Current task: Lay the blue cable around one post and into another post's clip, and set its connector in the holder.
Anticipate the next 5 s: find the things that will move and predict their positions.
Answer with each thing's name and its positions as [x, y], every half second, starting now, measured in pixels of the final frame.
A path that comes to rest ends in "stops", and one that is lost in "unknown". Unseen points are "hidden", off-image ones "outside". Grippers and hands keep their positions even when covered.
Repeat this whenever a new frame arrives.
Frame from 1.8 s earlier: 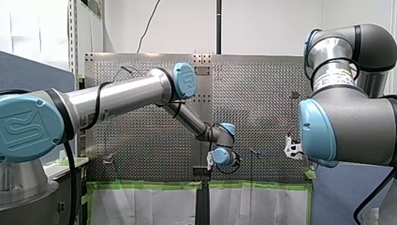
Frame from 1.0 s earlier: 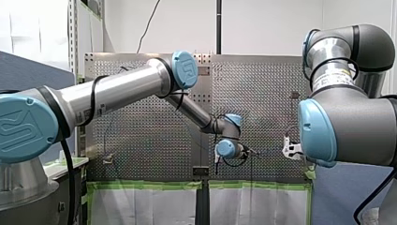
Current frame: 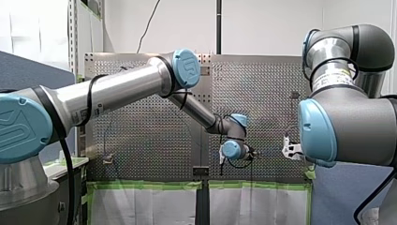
robot's left gripper: [251, 154] [246, 151] [235, 137] [223, 131] [215, 125] [210, 116] [202, 105] [196, 94] [188, 84] [179, 76] [174, 92]
robot's right gripper: [287, 147] [286, 148] [294, 146] [295, 141] [293, 141] [291, 141] stops

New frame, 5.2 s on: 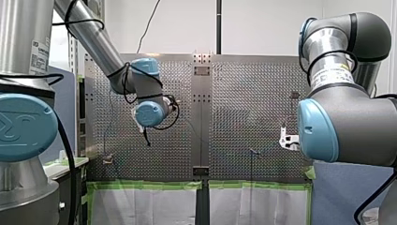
blue cable with connector: [181, 115] [181, 115] [181, 115] [181, 115] [184, 112] [187, 112] stops
robot's left gripper: [171, 103] [159, 119] [146, 135] [158, 131] stops
robot's right gripper: [289, 140] [288, 140] [288, 140] [288, 140] [291, 134] [289, 114] [275, 99] [281, 98] [286, 96] [286, 94] [294, 93]

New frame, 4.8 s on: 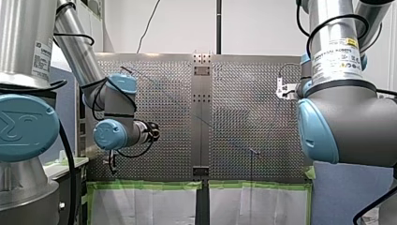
robot's right gripper: [291, 93] [298, 93] [299, 94] [297, 96] [296, 95] [298, 94] [296, 97] stops

